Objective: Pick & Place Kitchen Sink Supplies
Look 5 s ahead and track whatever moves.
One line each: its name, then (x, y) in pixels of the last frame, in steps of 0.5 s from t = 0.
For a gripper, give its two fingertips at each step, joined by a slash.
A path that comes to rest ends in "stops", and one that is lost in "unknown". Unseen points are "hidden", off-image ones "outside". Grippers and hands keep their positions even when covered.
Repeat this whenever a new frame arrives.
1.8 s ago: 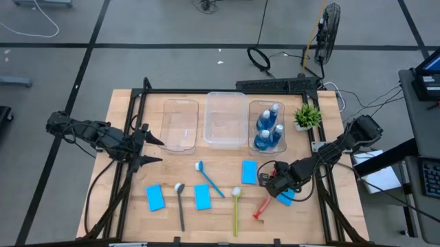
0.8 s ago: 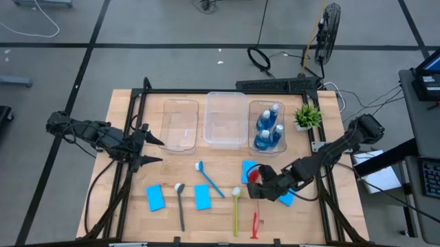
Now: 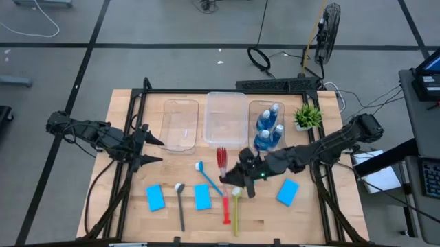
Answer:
red dish brush: (223, 185) (216, 144) (223, 116) (227, 102) (225, 109) (224, 117) (223, 116) (226, 117) (227, 117) (223, 120) (222, 121)
robot's right gripper: (220, 180)/(220, 178) (214, 139)/(214, 137) (219, 109)/(220, 109) (226, 98)/(227, 97) (222, 106)/(223, 105) (220, 113)/(221, 112) (221, 114)/(222, 113) (223, 114)/(224, 113) (224, 116)/(225, 114) (224, 119)/(227, 116) (221, 121)/(223, 117)

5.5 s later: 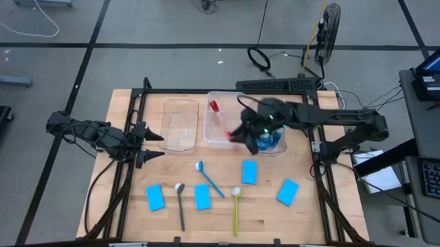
green dish brush: (236, 211) (236, 211) (236, 211) (236, 211) (236, 211) (236, 211) (236, 210) (237, 208) (238, 208) (238, 206) (234, 193)
robot's right gripper: (229, 141)/(230, 136) (240, 184)/(241, 180) (239, 201)/(242, 198) (236, 204)/(240, 202) (234, 205)/(238, 203) (233, 202)/(238, 201) (235, 202)/(239, 200) (234, 205)/(238, 203) (235, 203)/(238, 202) (234, 201)/(234, 201) (223, 186)/(223, 186)

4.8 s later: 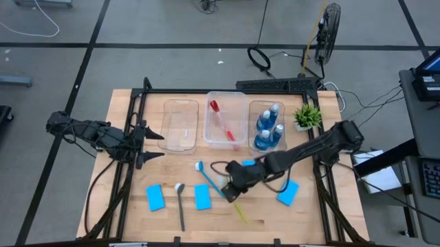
green dish brush: (234, 200) (234, 179) (236, 158) (233, 129) (228, 95) (227, 96) (227, 113) (230, 116) (232, 119) (222, 126) (223, 126)
robot's right gripper: (225, 194)/(226, 194) (226, 172)/(226, 171) (233, 157)/(233, 157) (227, 119)/(227, 119) (223, 86)/(223, 86) (222, 94)/(222, 94) (221, 108)/(221, 108) (224, 112)/(225, 112) (225, 117)/(225, 116) (222, 117)/(225, 115) (211, 105)/(212, 101)

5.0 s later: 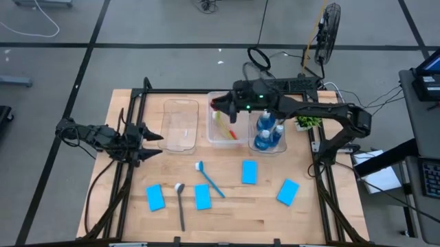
robot's left gripper: (164, 139)/(162, 151) (164, 140)/(161, 153) (164, 143)/(161, 155) (164, 145)/(160, 157) (164, 139)/(160, 151) (166, 142)/(166, 155) (163, 160)/(166, 174) (155, 183)/(165, 191) (159, 187)/(171, 195) (161, 189)/(175, 195) (168, 194)/(181, 199)
robot's right gripper: (211, 105)/(212, 101) (227, 109)/(226, 104) (250, 124)/(249, 119) (270, 141)/(267, 136) (290, 149)/(285, 144) (283, 155)/(279, 150) (276, 154)/(273, 149) stops

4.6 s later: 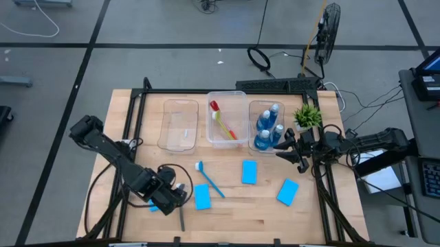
grey dish brush: (181, 207) (181, 207) (181, 207) (178, 206) (172, 206) (173, 191) (175, 170) (162, 165) (176, 150) (198, 112) (215, 95)
robot's left gripper: (164, 191)/(177, 196) (170, 195)/(182, 200) (172, 199)/(184, 205) (176, 203)/(181, 205) (171, 203)/(172, 204) (176, 189)/(176, 189) (181, 166)/(181, 167) (176, 163)/(175, 164) (177, 160)/(176, 161) (205, 107)/(206, 108) (217, 86)/(218, 87)

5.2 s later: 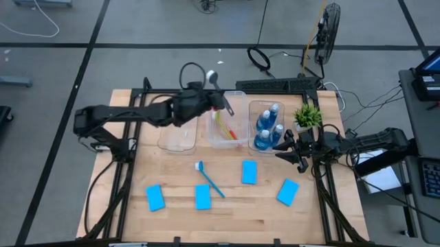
grey dish brush: (221, 93) (223, 105) (225, 112) (227, 119) (229, 126) (233, 125) stops
robot's left gripper: (222, 90)/(223, 90) (225, 103)/(226, 102) (226, 111)/(227, 111) (226, 114)/(227, 114) (226, 116)/(229, 115) (232, 111)/(234, 111) (221, 129)/(222, 130) (212, 158)/(212, 161) (190, 146)/(191, 150) (178, 145)/(179, 148) (169, 143)/(169, 146)
robot's right gripper: (274, 156)/(272, 151) (274, 156)/(272, 151) (274, 156)/(272, 151) (274, 156)/(272, 151) (275, 156)/(273, 150) (275, 155)/(273, 150) (275, 155)/(273, 150) (275, 154)/(273, 150) (278, 152)/(275, 148) (274, 149)/(271, 144) (261, 159)/(258, 152)

